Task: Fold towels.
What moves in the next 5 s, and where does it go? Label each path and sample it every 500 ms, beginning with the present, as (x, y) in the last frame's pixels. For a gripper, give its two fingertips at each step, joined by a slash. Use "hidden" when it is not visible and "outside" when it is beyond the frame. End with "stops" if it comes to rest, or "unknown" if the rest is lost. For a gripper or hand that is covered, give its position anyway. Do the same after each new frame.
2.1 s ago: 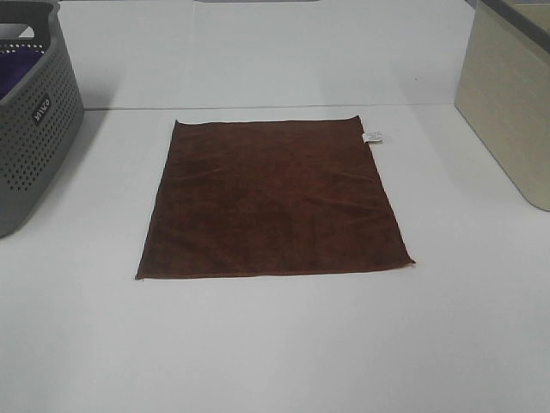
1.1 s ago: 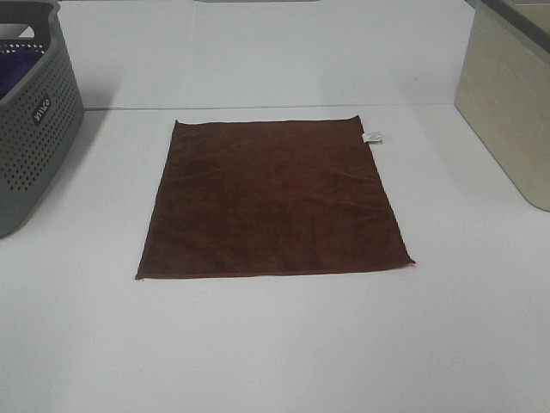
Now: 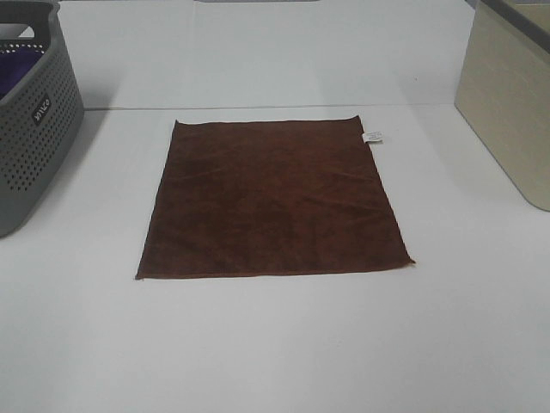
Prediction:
left gripper: outside outside outside outside outside outside outside (22, 206)/(0, 237) (72, 210)/(45, 241) (134, 213)/(100, 245) (184, 219)/(148, 249)
right gripper: outside outside outside outside outside outside outside (481, 188)/(548, 205) (457, 196)/(515, 216) (427, 206)/(473, 229) (389, 218)/(429, 240)

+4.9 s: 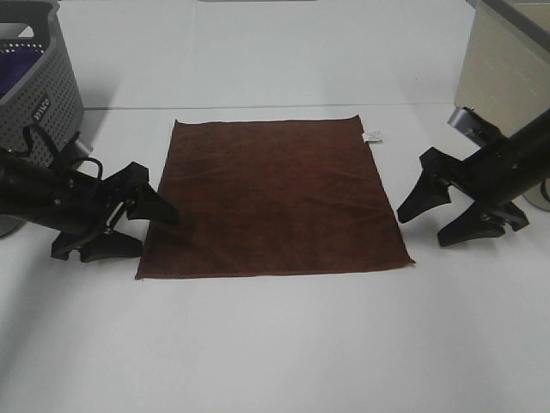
brown towel: (273, 200) (275, 200) (275, 212) (274, 239) (271, 222) (269, 191) (270, 186) (272, 189) stops
left gripper: (179, 219)/(143, 250) (198, 230)/(177, 248) (188, 252)/(185, 257) (172, 278)/(168, 284) (167, 227)/(164, 233) (177, 160)/(173, 165) (186, 150)/(182, 155) (189, 159)/(180, 166) (188, 166)/(164, 177) (187, 172)/(147, 188) (193, 179)/(177, 188)
right gripper: (399, 218)/(439, 241) (362, 224)/(386, 238) (370, 246)/(374, 252) (382, 283)/(387, 289) (376, 229)/(380, 234) (365, 161)/(369, 166) (361, 154)/(366, 158) (361, 159)/(371, 164) (368, 163)/(396, 170) (375, 166)/(421, 175) (378, 166)/(430, 176)

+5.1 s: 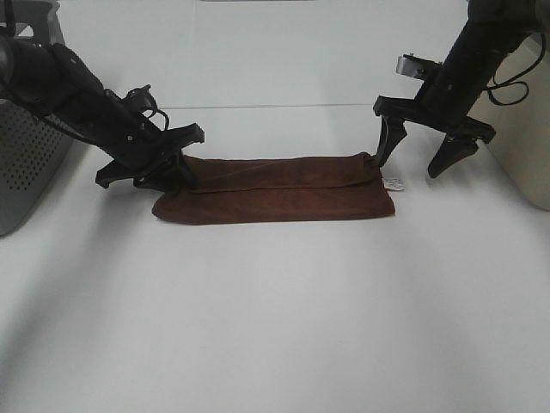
brown towel: (276, 190) (229, 186) (253, 182) (263, 183) (272, 183) stops
left gripper: (196, 182)/(191, 187) (149, 157)/(145, 161) (227, 131)/(222, 134) (257, 105)/(235, 117) (288, 78)/(248, 99) (253, 75)/(210, 95) (236, 81)/(192, 97) (193, 63)/(141, 74) (149, 46)/(90, 52) (126, 36)/(63, 40) outside
right gripper: (378, 165)/(431, 176) (378, 165)/(431, 176) (378, 165)/(431, 176) (357, 150)/(404, 167) (335, 134)/(377, 158) (280, 106)/(310, 140) (265, 127)/(289, 160) (300, 119)/(336, 143) (335, 112)/(383, 125) (393, 165)/(441, 176) (476, 289)/(511, 306)

